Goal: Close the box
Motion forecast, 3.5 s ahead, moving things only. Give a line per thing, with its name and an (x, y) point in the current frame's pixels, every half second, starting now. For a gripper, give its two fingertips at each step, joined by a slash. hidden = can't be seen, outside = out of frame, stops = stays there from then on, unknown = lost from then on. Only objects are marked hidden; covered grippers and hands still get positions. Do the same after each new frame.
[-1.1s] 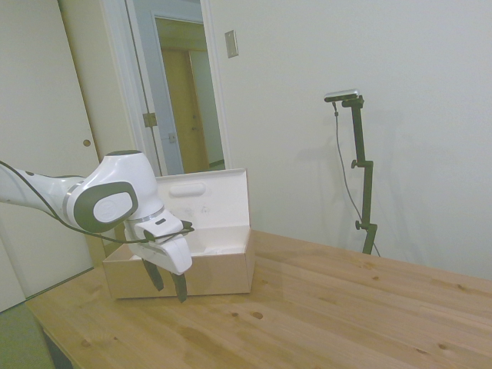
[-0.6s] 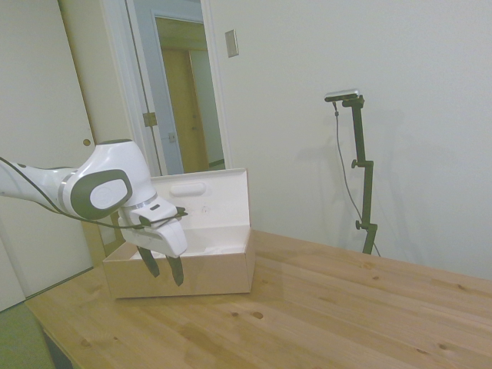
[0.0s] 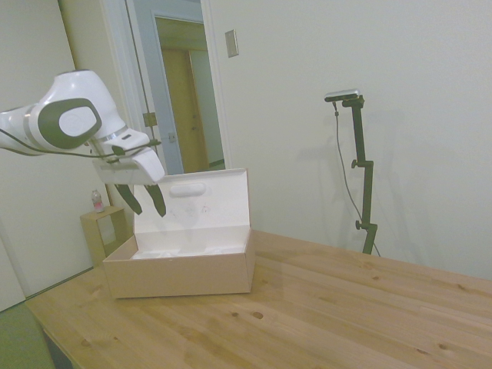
gripper: (163, 215)/(142, 213) (160, 170)/(138, 173) (169, 151)/(147, 158) (189, 149)/(167, 155) (198, 152)/(177, 158) (210, 160)/(190, 166) (220, 173)/(200, 178) (213, 182)/(192, 187)

